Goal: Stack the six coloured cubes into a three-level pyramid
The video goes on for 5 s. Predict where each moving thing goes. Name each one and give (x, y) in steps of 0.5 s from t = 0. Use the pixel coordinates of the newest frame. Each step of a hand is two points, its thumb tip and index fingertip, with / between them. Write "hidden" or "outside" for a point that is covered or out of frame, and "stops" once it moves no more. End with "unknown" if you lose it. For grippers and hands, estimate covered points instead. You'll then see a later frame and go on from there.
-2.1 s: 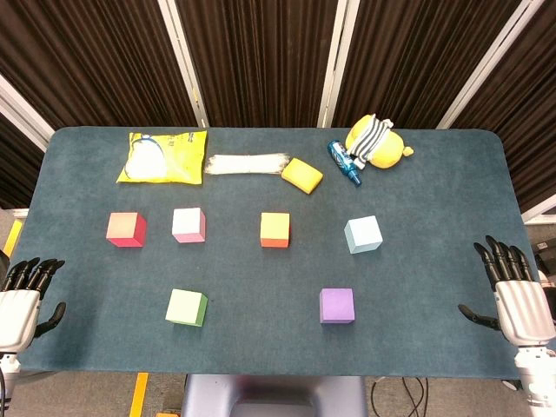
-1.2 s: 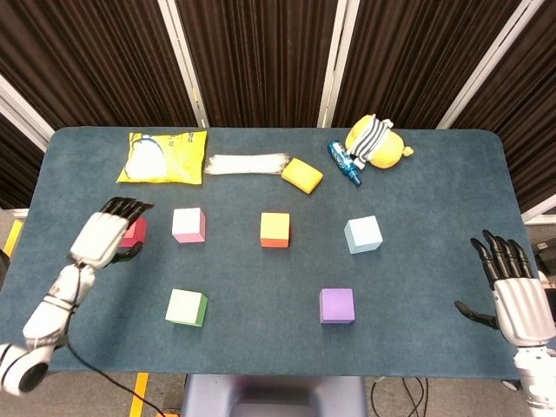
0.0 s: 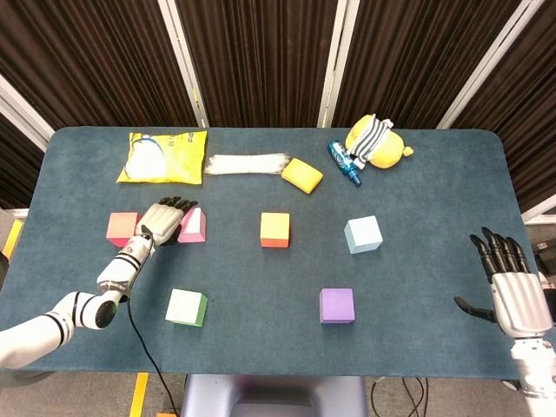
pink cube: (189, 225) (189, 225) (191, 224) (215, 226) (247, 228) (253, 228) stops
left robot hand: (177, 236)/(196, 203) (179, 235)/(195, 197) (184, 237)/(199, 203) (208, 239)/(225, 207) (238, 240)/(257, 209) (246, 240)/(265, 209) (245, 240)/(264, 209) (246, 240)/(264, 208) (246, 240)/(265, 206) (234, 240)/(254, 203) (189, 234)/(205, 190)
right robot hand: (455, 299)/(471, 235) (455, 297)/(473, 235) (458, 298)/(475, 236) (462, 301)/(481, 238) (467, 303)/(487, 241) (470, 303)/(492, 241) (472, 303)/(495, 241) (474, 304)/(496, 242) (473, 304)/(494, 241) (453, 299)/(466, 236) (397, 273)/(388, 216)

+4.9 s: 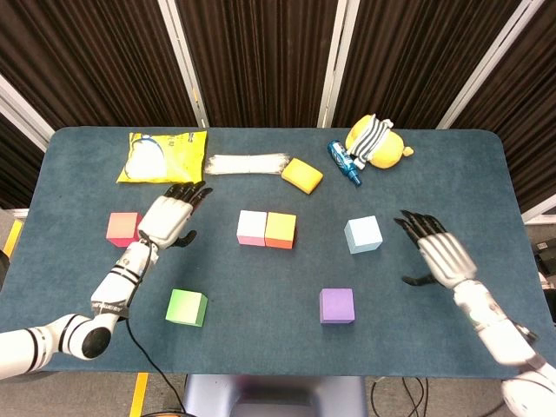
light blue cube: (363, 235) (363, 235) (362, 235) (341, 232) (314, 231) (309, 232) (307, 230) stops
left robot hand: (195, 233)/(212, 189) (164, 239)/(178, 194) (162, 248)/(175, 202) (165, 249)/(179, 203) (163, 249)/(177, 204) (163, 249)/(176, 204) (163, 249)/(176, 204) (162, 249)/(175, 204) (164, 251)/(178, 205) (162, 251)/(175, 206) (159, 251)/(172, 205)
right robot hand: (403, 278)/(395, 220) (374, 252)/(361, 200) (367, 249)/(360, 214) (346, 247)/(342, 211) (317, 246)/(316, 209) (309, 247)/(309, 211) (308, 245)/(307, 210) (306, 245)/(305, 209) (307, 246)/(303, 201) (328, 242)/(324, 193) (334, 232)/(332, 185)

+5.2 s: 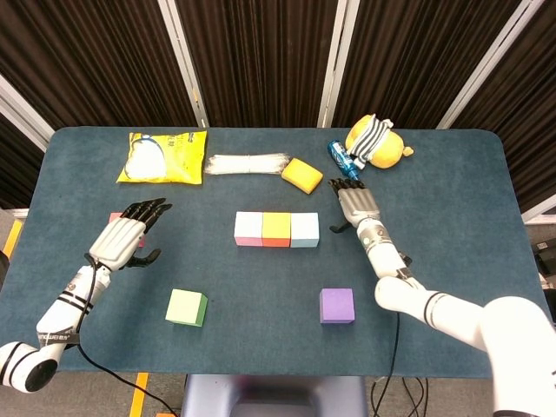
pink cube: (248, 228) (242, 228) (235, 228) stops
orange cube: (276, 229) (270, 230) (263, 230) stops
light blue cube: (304, 230) (298, 231) (291, 231) stops
red cube: (127, 229) (127, 229) (127, 229) (127, 229) (127, 229) (127, 227) (157, 220) (200, 211) (230, 209) (242, 217) (243, 217)
left robot hand: (158, 250)/(171, 205) (155, 249)/(167, 204) (142, 248)/(152, 204) (121, 250)/(126, 206) (115, 248)/(122, 207) (122, 239)/(128, 202) (152, 232)/(160, 197) (194, 223)/(203, 185) (226, 222)/(234, 181) (239, 229)/(247, 188) (240, 229)/(248, 187)
right robot hand: (331, 228)/(330, 182) (314, 228)/(313, 183) (332, 231)/(329, 181) (391, 239)/(390, 180) (418, 257)/(421, 196) (418, 258)/(423, 197) (426, 257)/(434, 196) (437, 258)/(446, 197) (444, 260)/(455, 199) (447, 261)/(457, 201) (449, 260)/(460, 200)

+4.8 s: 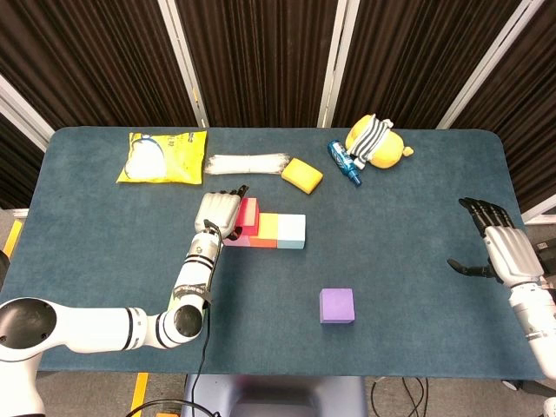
left robot hand: (240, 228)/(248, 187) (242, 229)/(248, 188) (244, 231)/(251, 189) (245, 231)/(252, 188) (246, 230)/(253, 188) (246, 233)/(253, 191) (245, 235)/(253, 192) (240, 230)/(251, 185) (232, 227)/(246, 182) (185, 228)/(195, 181) (149, 242)/(153, 193)
right robot hand: (449, 261)/(460, 201) (450, 260)/(461, 200) (451, 260)/(463, 200) (452, 259)/(464, 199) (453, 258)/(465, 199) (452, 258)/(464, 199) (452, 259)/(464, 199) (455, 258)/(467, 198) (452, 262)/(463, 200) (410, 291)/(406, 229) (360, 320)/(344, 261)

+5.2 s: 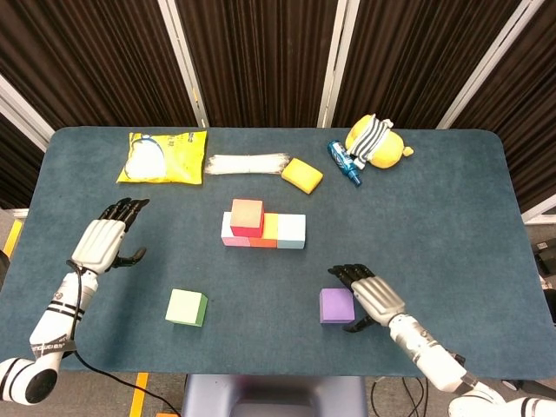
purple cube: (337, 306) (337, 306) (338, 287) (313, 239) (293, 217) (283, 219) (279, 219) stops
right robot hand: (345, 328)/(328, 270) (341, 327)/(328, 277) (338, 305)/(335, 264) (312, 257)/(310, 215) (292, 233)/(290, 195) (283, 234)/(281, 197) (280, 234)/(277, 197) stops

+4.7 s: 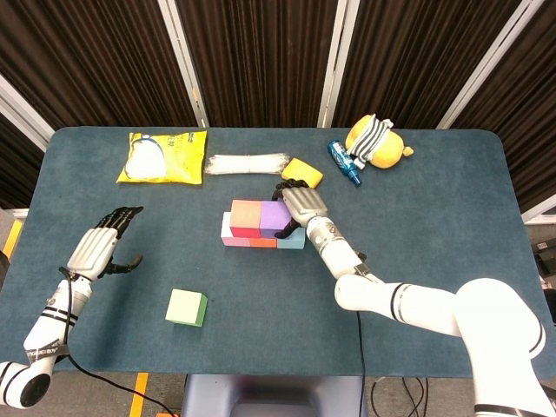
green cube: (187, 308) (187, 308) (187, 308) (187, 308) (187, 308) (187, 308) (187, 308) (188, 308) (191, 306) (193, 234) (228, 205)
left robot hand: (142, 256)/(142, 208) (142, 257)/(142, 208) (135, 254)/(135, 205) (128, 261)/(130, 213) (138, 303)/(157, 258) (162, 317)/(187, 277) (168, 321)/(193, 282) (169, 328)/(193, 284) (185, 321)/(202, 288) (186, 251)/(194, 214) (223, 220)/(232, 184)
right robot hand: (275, 235)/(273, 199) (276, 235)/(273, 199) (286, 234)/(280, 182) (318, 242)/(312, 180) (362, 258)/(358, 192) (374, 263)/(373, 197) (377, 263)/(376, 199) (377, 262)/(376, 198) (381, 262)/(382, 197) (399, 259)/(405, 193) (411, 256)/(422, 189)
human hand: outside outside outside outside outside outside outside outside (20, 379)/(28, 369) (52, 398)/(63, 392) (21, 404)/(27, 408)

